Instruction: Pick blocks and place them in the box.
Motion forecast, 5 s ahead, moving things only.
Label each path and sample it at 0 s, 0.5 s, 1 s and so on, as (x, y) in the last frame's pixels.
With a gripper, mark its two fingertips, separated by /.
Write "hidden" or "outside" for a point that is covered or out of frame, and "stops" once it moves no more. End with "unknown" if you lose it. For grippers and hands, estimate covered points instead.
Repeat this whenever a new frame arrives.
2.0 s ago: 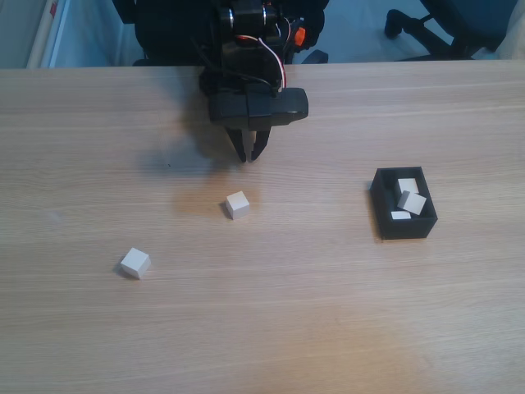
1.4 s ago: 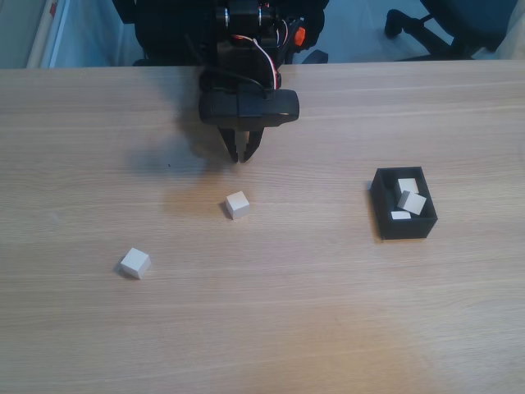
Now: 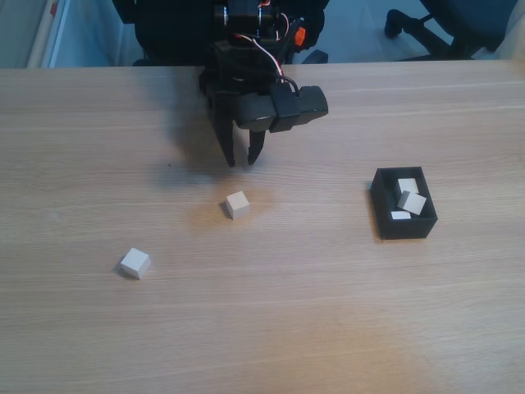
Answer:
white cube: (237, 205) (237, 205) (237, 205) (237, 205) (236, 207) (241, 206) (315, 181) (390, 168) (406, 192) (404, 206) (404, 206)
gripper: (237, 171)/(247, 169) (220, 186)/(232, 184) (215, 198)/(237, 193) (219, 208)/(241, 202) (222, 214)/(239, 210) (229, 215)/(239, 212) (295, 196)/(304, 192) (398, 177)/(406, 171) (407, 182)/(424, 170) (287, 199)/(307, 194) (180, 220)/(208, 227)

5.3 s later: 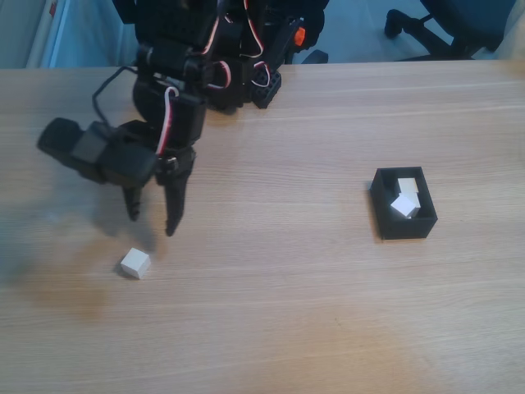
white cube: (135, 263) (135, 263) (131, 262) (141, 255) (239, 211) (365, 158) (402, 169) (394, 195) (392, 199) stops
gripper: (137, 228)/(163, 239) (128, 251)/(155, 263) (124, 266)/(149, 277) (121, 265)/(131, 268) (225, 223)/(236, 224) (370, 163)/(381, 160) (415, 152)/(430, 147) (372, 159)/(374, 158) (282, 159)/(282, 159) (254, 165)/(254, 165) (243, 161)/(243, 161)

